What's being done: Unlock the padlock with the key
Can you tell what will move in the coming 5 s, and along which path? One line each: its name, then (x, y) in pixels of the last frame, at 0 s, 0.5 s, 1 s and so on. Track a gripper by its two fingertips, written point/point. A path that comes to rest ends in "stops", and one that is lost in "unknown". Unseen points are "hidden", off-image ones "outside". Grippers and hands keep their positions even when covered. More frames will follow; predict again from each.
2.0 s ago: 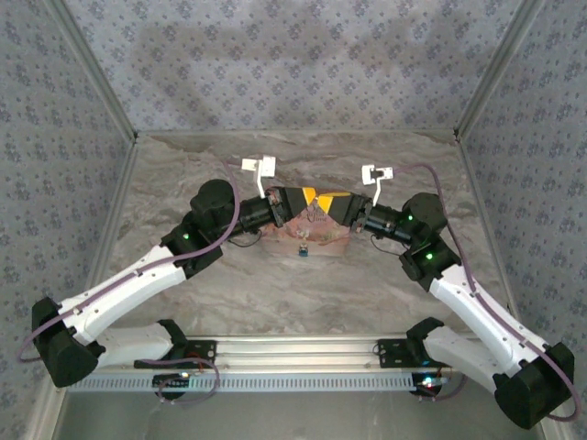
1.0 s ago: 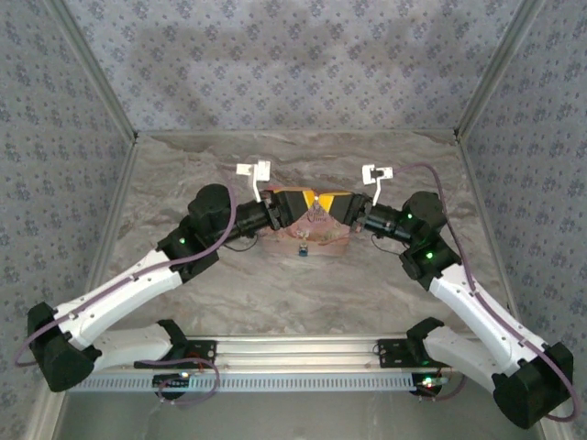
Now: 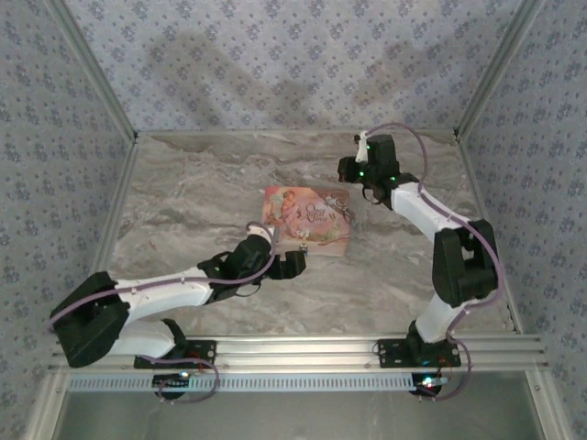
small blue padlock: (303, 250) (301, 249) (299, 247) (300, 246) (305, 246) (312, 245) stops
robot's left gripper: (278, 259)/(302, 258) (266, 238)/(291, 237) (277, 246)/(302, 249) (289, 250)/(315, 258) (303, 248)/(325, 258) (308, 246)/(323, 253) (311, 246)/(323, 249) (312, 247)/(322, 250) (318, 248)/(330, 252) stops
robot's right gripper: (340, 165)/(341, 165) (340, 169)/(341, 169) (334, 174)/(335, 174) (333, 178)/(334, 178) stops

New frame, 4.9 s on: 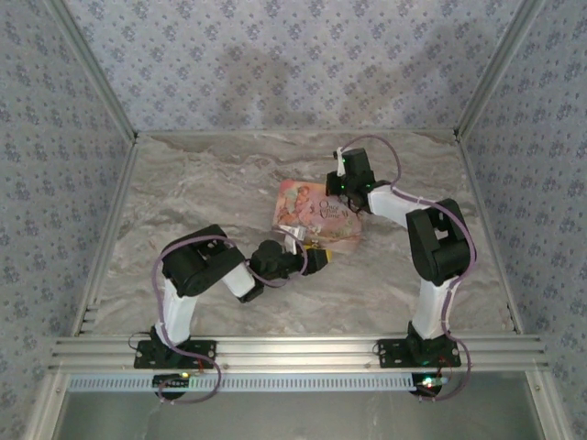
pink illustrated box: (317, 216) (318, 217) (318, 218) (317, 217) (317, 217) (318, 218) (319, 216) (314, 213) (309, 208) (311, 206) (313, 205)
robot's left gripper: (321, 249)/(330, 252) (321, 252)/(331, 254) (322, 251)/(329, 253) (317, 250)/(321, 251) (314, 250)/(316, 251) (312, 250)/(313, 250) (313, 248)/(314, 248) (312, 247)/(313, 246) (310, 241)/(311, 241) (311, 239)/(312, 239) (312, 237)/(314, 236)
robot's right gripper: (330, 180)/(331, 180) (330, 180)/(331, 180) (331, 181)/(331, 181) (331, 182)/(332, 181) (331, 182)/(332, 182) (347, 179)/(348, 179) (376, 194)/(376, 194) (367, 209)/(368, 209) (360, 197)/(361, 197) (378, 200)/(379, 200) (368, 214)/(369, 214)

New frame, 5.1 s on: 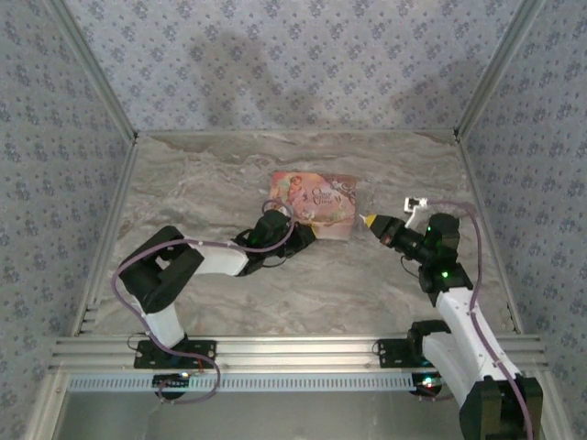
small silver key: (363, 217) (354, 241) (348, 242) (341, 234) (332, 235) (327, 236) stops
robot's left gripper: (314, 235)/(315, 234) (315, 232)/(317, 230) (316, 231)/(317, 229) (317, 229)/(318, 227) (317, 228)/(318, 226) stops
robot's right gripper: (367, 218)/(368, 219) (357, 245)/(357, 246) (351, 247)/(351, 248) (344, 232)/(345, 232) (334, 237)/(334, 238) (330, 237)/(330, 238) (327, 237)/(327, 237) (328, 235)/(328, 236) (331, 243)/(331, 244) stops

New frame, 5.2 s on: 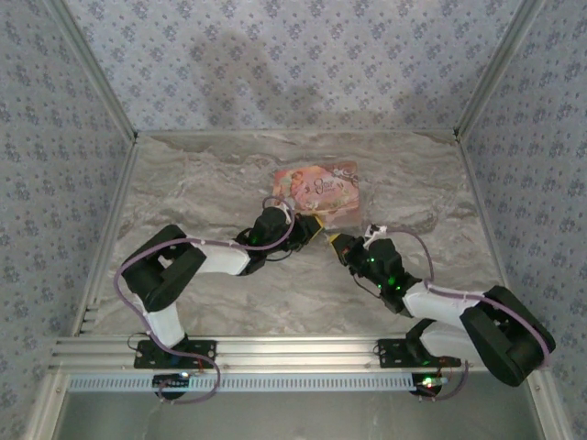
robot's right gripper: (331, 238)/(331, 238) (330, 236)/(330, 237) (329, 236)/(330, 236) (329, 235)/(330, 236) (328, 235)/(328, 235) (332, 232)/(332, 232) (331, 233)/(331, 233) (330, 232)/(330, 233) (330, 231)/(330, 232) (328, 229)/(328, 229) (322, 226)/(323, 228)

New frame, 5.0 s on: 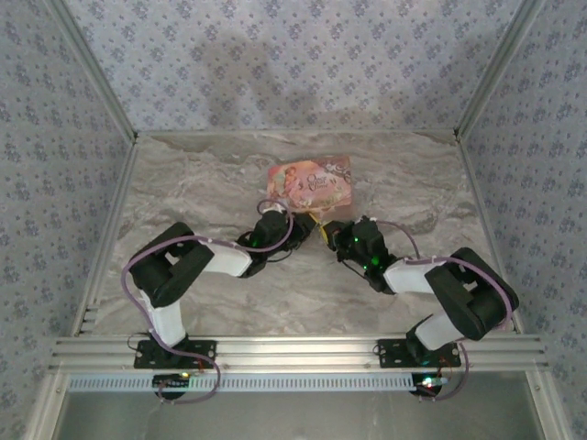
small silver key: (322, 227) (330, 235) (322, 240) (320, 238) (318, 236) hidden hidden hidden hidden hidden hidden
robot's right gripper: (323, 226)/(323, 227) (332, 235)/(334, 240) (323, 243)/(325, 247) (320, 240)/(321, 240) (318, 233)/(319, 237) (327, 246)/(337, 254) (318, 245)/(331, 244) (311, 241)/(325, 236) (310, 236)/(321, 231) (311, 235)/(320, 231) (314, 234)/(315, 234)

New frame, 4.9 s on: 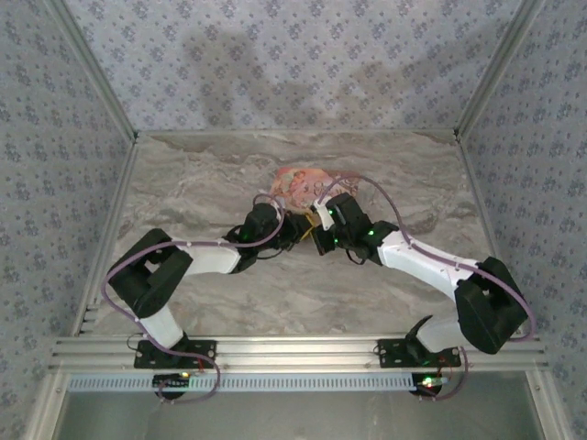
robot's left gripper: (312, 225)/(313, 224) (309, 235)/(313, 230) (299, 245)/(305, 238) (275, 232)/(283, 223) (251, 209)/(265, 199) (267, 210)/(280, 201) (271, 211)/(283, 202) (271, 209)/(283, 200) (272, 208)/(283, 200) (272, 205)/(284, 197) (276, 211)/(288, 203)
robot's right gripper: (314, 234)/(315, 233) (313, 243)/(313, 243) (314, 256)/(314, 256) (314, 256)/(315, 256) (316, 257)/(317, 256) (318, 255)/(318, 255) (318, 253)/(319, 253) (313, 250)/(313, 249) (316, 247)/(316, 247) (313, 244)/(313, 244) (301, 237)/(301, 236)

